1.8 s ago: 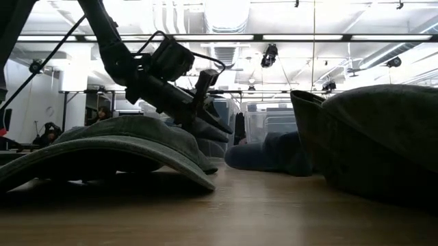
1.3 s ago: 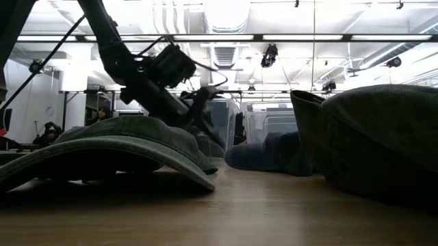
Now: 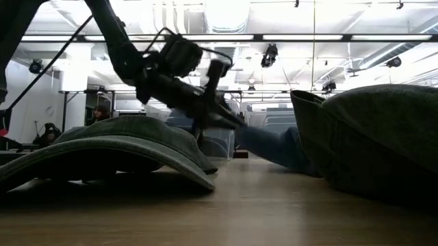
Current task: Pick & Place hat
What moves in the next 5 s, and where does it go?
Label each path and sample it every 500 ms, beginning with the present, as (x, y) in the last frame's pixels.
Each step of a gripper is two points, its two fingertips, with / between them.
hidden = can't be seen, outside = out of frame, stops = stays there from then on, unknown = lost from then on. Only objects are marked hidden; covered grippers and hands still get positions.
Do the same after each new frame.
blue baseball cap: (286, 149) (275, 88) (231, 44) (191, 27) (166, 32) (168, 31) (168, 25) (162, 11) (160, 3) (144, 7) (186, 27)
robot's left gripper: (237, 125)/(238, 123) (217, 53)/(217, 53) (179, 11)/(179, 11) outside outside (146, 1)/(146, 1) outside outside outside outside outside
robot's right gripper: outside outside outside outside outside outside outside outside outside outside (224, 14)/(224, 14)

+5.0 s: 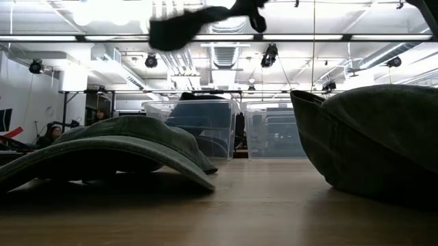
blue baseball cap: (186, 27) (197, 62) (195, 93) (197, 100) stops
green baseball cap: (378, 143) (378, 143) (378, 143) (378, 143) (378, 143) (378, 143) (378, 143) (378, 143) (378, 143) (374, 140) (356, 124)
robot's right gripper: (224, 14)/(224, 14) (231, 50)/(231, 50) (223, 90)/(223, 91) (219, 64)/(227, 75) outside/(218, 22) outside outside outside outside outside outside

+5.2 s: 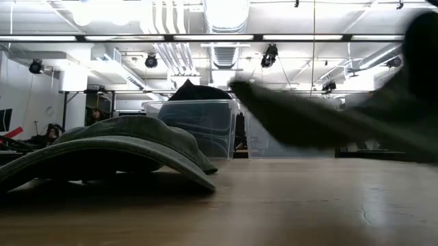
green baseball cap: (349, 118) (275, 35) hidden hidden hidden hidden hidden hidden hidden hidden (274, 23)
robot's left gripper: outside outside outside outside outside outside outside outside outside outside (220, 8)/(220, 8)
robot's right gripper: outside (321, 3)/(322, 3) outside outside outside outside outside outside outside outside outside

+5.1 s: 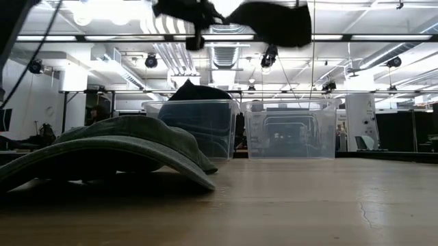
blue baseball cap: (197, 100) (196, 104) (196, 108) stops
green baseball cap: (274, 23) (278, 65) (282, 108) (289, 120) (290, 120) (290, 120) (290, 120) (290, 120) (291, 124) (293, 133) (293, 133)
robot's left gripper: (225, 21)/(225, 20) (243, 61)/(243, 60) (249, 74)/(250, 70) (245, 67)/(250, 53) (241, 31)/(243, 15) outside outside outside outside stops
robot's right gripper: outside outside outside outside outside (262, 10)/(273, 18) (258, 50)/(258, 50) (256, 89)/(256, 89) (257, 114)/(257, 114) (259, 112)/(259, 112) (253, 50)/(253, 50)

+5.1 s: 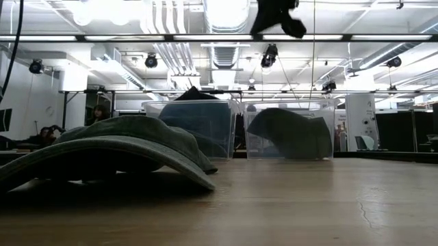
green baseball cap: (111, 153) (111, 153) (111, 153) (111, 153) (111, 153) (109, 153) (109, 151) (108, 152) (108, 152) (108, 152) (100, 152)
robot's left gripper: outside outside outside outside (200, 2)/outside stops
robot's right gripper: (251, 38)/(251, 38) outside outside outside outside (89, 106)/(108, 154) (123, 148)/(123, 148) (105, 85)/(106, 87) (112, 106)/(143, 149) (112, 129)/(141, 170) (135, 148)/(149, 168)

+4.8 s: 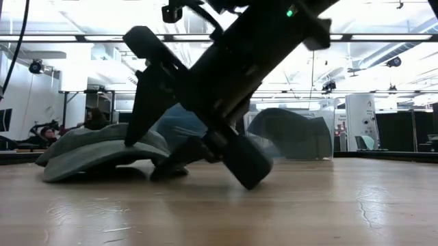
green baseball cap: (108, 152) (89, 152) (126, 113) (163, 74) (200, 34) (226, 10) (235, 9) (240, 14) (235, 13) (223, 6) (214, 0)
robot's left gripper: (200, 3)/outside (200, 3)/outside (199, 4)/outside outside outside outside outside outside outside outside outside
robot's right gripper: (130, 144)/(153, 176) (140, 142)/(143, 148) (140, 134)/(140, 134) (175, 32)/(175, 32) outside outside outside outside outside outside outside

